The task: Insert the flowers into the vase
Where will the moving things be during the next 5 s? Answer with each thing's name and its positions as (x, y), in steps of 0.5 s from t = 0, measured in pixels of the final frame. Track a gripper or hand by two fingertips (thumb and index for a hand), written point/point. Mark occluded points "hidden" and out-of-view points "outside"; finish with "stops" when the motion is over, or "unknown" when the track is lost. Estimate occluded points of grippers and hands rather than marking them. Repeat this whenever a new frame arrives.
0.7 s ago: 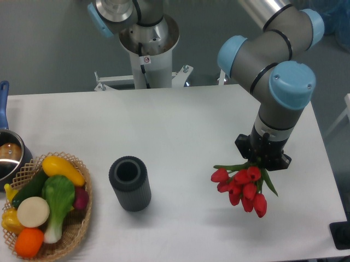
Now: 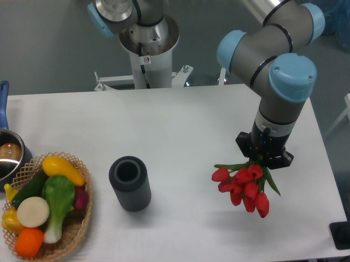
red tulip bouquet: (246, 185) (220, 182) (191, 155) (163, 126) (139, 122) (115, 127) (105, 134) (105, 142) (108, 152) (109, 163) (109, 166)
gripper: (257, 168)/(255, 167) (238, 170)/(236, 169) (201, 149)/(198, 148) (171, 127)/(168, 126) (150, 121)/(147, 119) (123, 137)/(121, 134) (113, 144)/(110, 140) (115, 149)/(111, 145) (119, 158)/(116, 154) (118, 168)/(115, 164) (115, 170)/(112, 166)

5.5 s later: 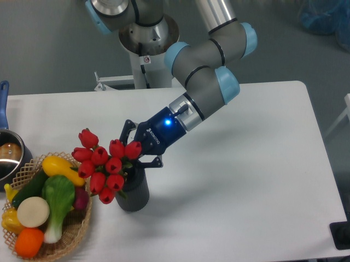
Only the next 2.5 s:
human hand: outside outside outside outside (115, 219)/(149, 208) (111, 207)/(147, 195)
gripper: (115, 170)/(111, 164) (122, 175)/(110, 157) (148, 178)/(125, 151) (180, 172)/(153, 148) (231, 162)/(199, 143) (260, 154)/(226, 140)

